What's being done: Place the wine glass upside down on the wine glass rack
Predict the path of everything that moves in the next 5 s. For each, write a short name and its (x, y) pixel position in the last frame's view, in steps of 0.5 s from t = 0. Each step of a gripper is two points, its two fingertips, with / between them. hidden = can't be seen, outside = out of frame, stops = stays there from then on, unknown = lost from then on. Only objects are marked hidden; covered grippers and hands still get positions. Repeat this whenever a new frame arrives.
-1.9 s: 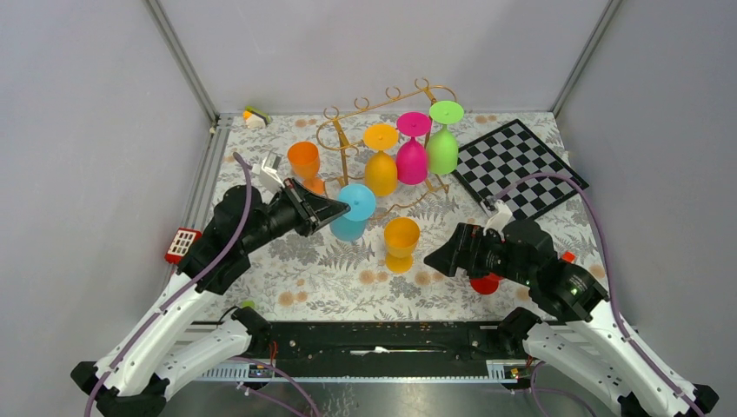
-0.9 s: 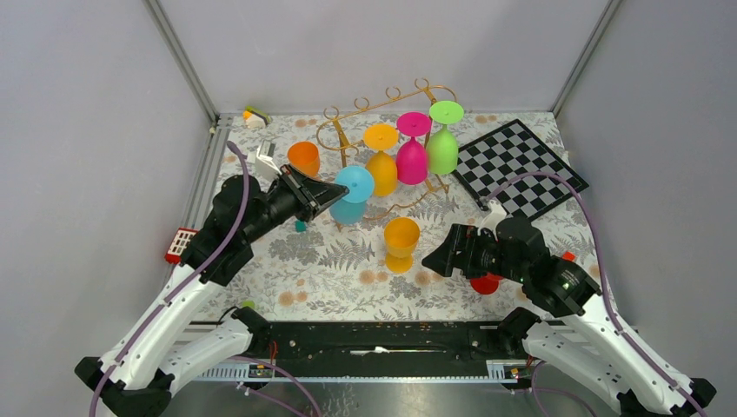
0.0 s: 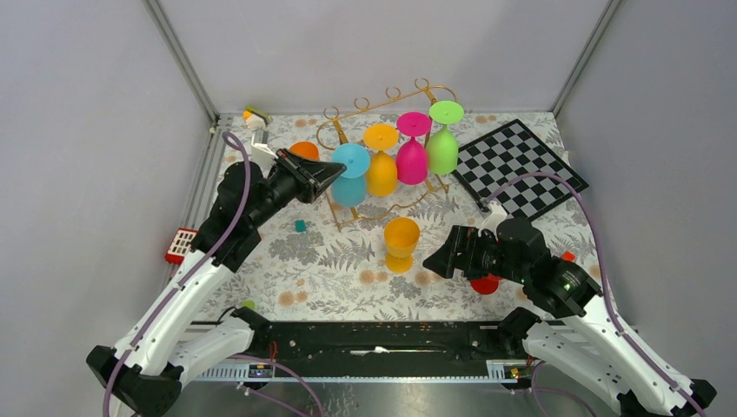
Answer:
robot's left gripper: (343, 165)/(343, 165) (345, 160)/(345, 160) (345, 156)/(345, 156) (345, 151)/(345, 150) (342, 151)/(342, 147) (336, 163)/(343, 138) (319, 161)/(329, 141) (308, 153)/(318, 135) (314, 145)/(320, 135) (321, 134)/(321, 133) (322, 131)/(323, 130)
robot's right gripper: (424, 262)/(449, 261) (424, 263)/(449, 262) (424, 263)/(449, 262) (424, 263)/(449, 262) (424, 263)/(449, 262) (424, 263)/(449, 263) (420, 266)/(445, 264) (419, 267)/(445, 264) (426, 245)/(451, 246) (428, 240)/(452, 242) (430, 239)/(454, 242)

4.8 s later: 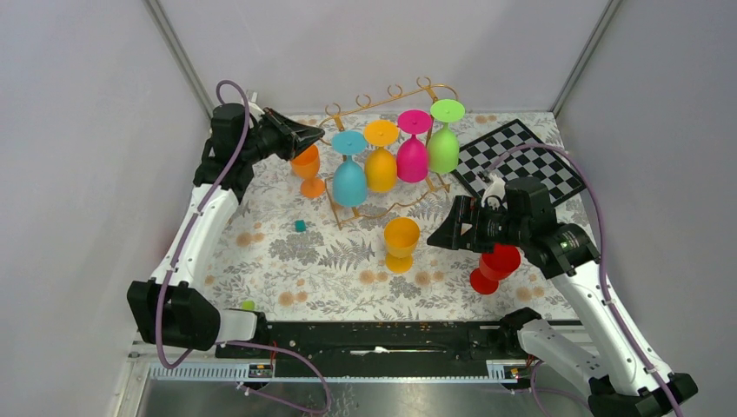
blue wine glass: (349, 169) (352, 169) (354, 168) (358, 169) (363, 170) (374, 169) (386, 170) (398, 169) (407, 172) stops
yellow wine glass: (381, 157) (383, 157) (385, 155) (388, 155) (390, 152) (395, 148) (402, 146) (409, 143) (416, 146) stops
pink wine glass: (413, 146) (416, 146) (417, 145) (420, 145) (418, 139) (419, 130) (422, 126) stops
green wine glass: (446, 136) (447, 135) (448, 134) (450, 134) (445, 125) (440, 114) (438, 107) (435, 101) stops
robot's left gripper: (322, 131)/(322, 131) (324, 131)/(324, 130) (326, 130)/(326, 130) (330, 132)/(330, 132) (332, 137)/(332, 136) (342, 143)/(342, 142) (353, 145)/(353, 145) (366, 147)/(366, 146) (379, 157)/(379, 156) (371, 173)/(372, 146) (331, 184)/(341, 161)
robot's right gripper: (429, 240)/(453, 243) (440, 213)/(458, 223) (449, 198)/(450, 199) (449, 195)/(450, 195) (440, 181)/(441, 182) (430, 174)/(431, 175) (425, 167)/(426, 169) (424, 163)/(425, 165) (424, 167)/(426, 169) (429, 170)/(437, 178) (446, 175)/(456, 183)

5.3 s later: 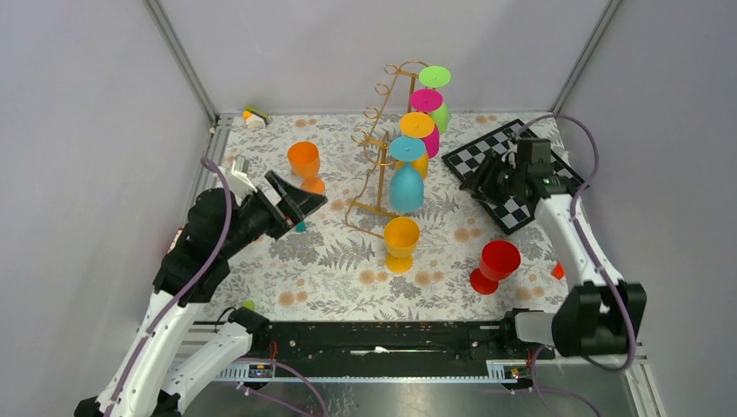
yellow wine glass: (401, 244) (401, 244) (401, 244) (401, 244) (401, 244) (406, 244) (405, 243) (408, 257) (410, 271) (410, 281) (409, 281)
red wine glass: (495, 266) (495, 266) (496, 278) stops
robot's left gripper: (306, 213)/(325, 197) (295, 249)/(324, 242) (294, 262)/(324, 256) (297, 266)/(325, 259) (297, 273)/(324, 263) (298, 275)/(324, 264) (300, 274)/(326, 263) (302, 274)/(328, 264) (328, 276)/(349, 267) (360, 285)/(374, 281) (371, 292)/(377, 291)
robot's right gripper: (461, 187)/(473, 194) (464, 221)/(478, 228) (459, 235)/(472, 242) (432, 245)/(449, 252) (411, 237)/(429, 245) (420, 238)/(430, 242) (429, 244)/(429, 244) (434, 257)/(434, 257) (437, 272)/(437, 272) (436, 284)/(436, 284) (436, 283)/(436, 283)

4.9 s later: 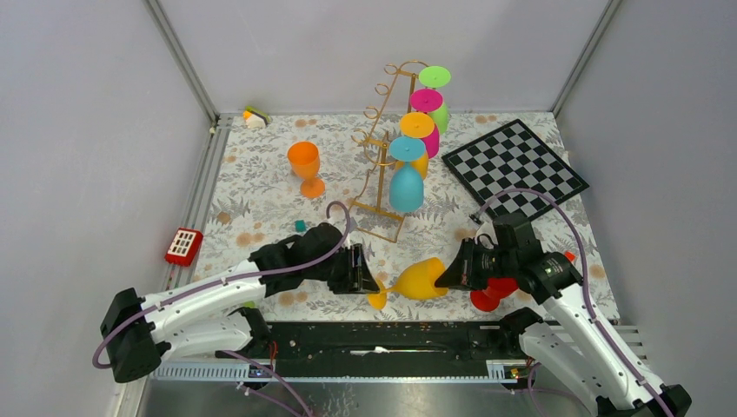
yellow wine glass: (411, 282) (404, 278) (388, 267) (375, 270) (369, 280) (373, 287) (383, 286) (397, 277) (402, 278) (409, 280) (417, 283)
robot's left gripper: (367, 291)/(378, 289) (375, 287)/(375, 287) (351, 266)/(352, 266) (328, 251)/(329, 252) (335, 253)/(336, 254) (348, 252)/(348, 253) (381, 260)/(381, 261) (396, 261)/(396, 262) (395, 261)/(395, 261) (397, 247)/(398, 281) (380, 263)/(399, 303)
robot's right gripper: (436, 284)/(436, 284) (434, 280)/(437, 282) (431, 273)/(449, 279) (434, 269)/(456, 275) (432, 269)/(456, 276) (426, 260)/(445, 271) (419, 255)/(428, 269) (409, 262)/(413, 271) (404, 264)/(404, 264) (407, 271)/(407, 271) (415, 278)/(415, 278)

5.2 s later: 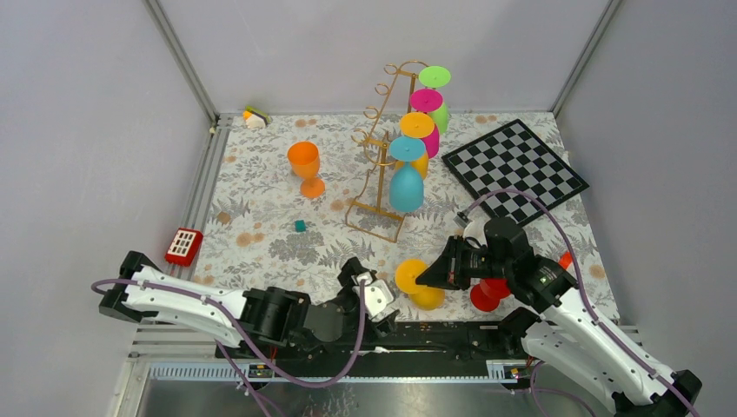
yellow wine glass: (420, 285) (426, 288) (421, 285) (412, 277) (398, 270) (375, 261) (357, 251) (335, 236) (313, 224) (295, 212) (285, 185)
robot's left gripper: (375, 271)/(398, 309) (362, 256)/(389, 273) (392, 273)/(403, 273) (404, 275)/(404, 274) (393, 272)/(393, 272) (371, 263)/(372, 263) (359, 256)/(359, 256) (339, 236)/(339, 236) (322, 223)/(322, 223) (309, 208)/(309, 208) (298, 181)/(298, 181)

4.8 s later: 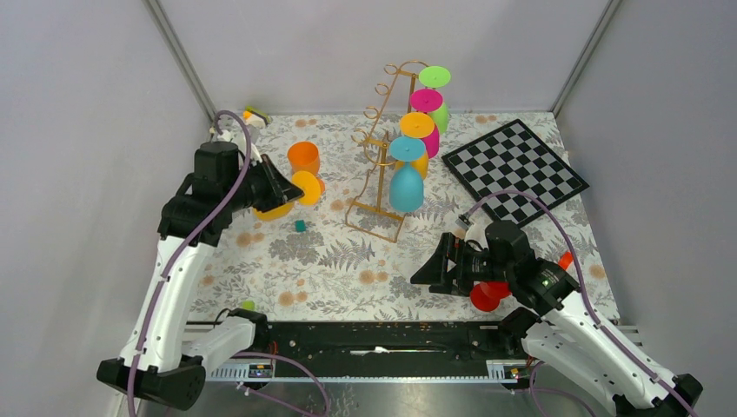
yellow wine glass: (287, 196) (283, 163) (298, 136) (329, 122) (344, 113) (356, 102) (366, 94) (370, 99) (373, 98) (377, 104) (374, 113)
robot's left gripper: (301, 192)/(302, 192) (294, 154)/(294, 154) (304, 131)/(304, 131) (331, 112)/(332, 111) (341, 99)/(341, 98) (352, 88)/(352, 87) (366, 77)/(366, 76) (370, 83)/(370, 83) (374, 81)/(374, 80) (379, 87)/(379, 86) (375, 91)/(384, 74)

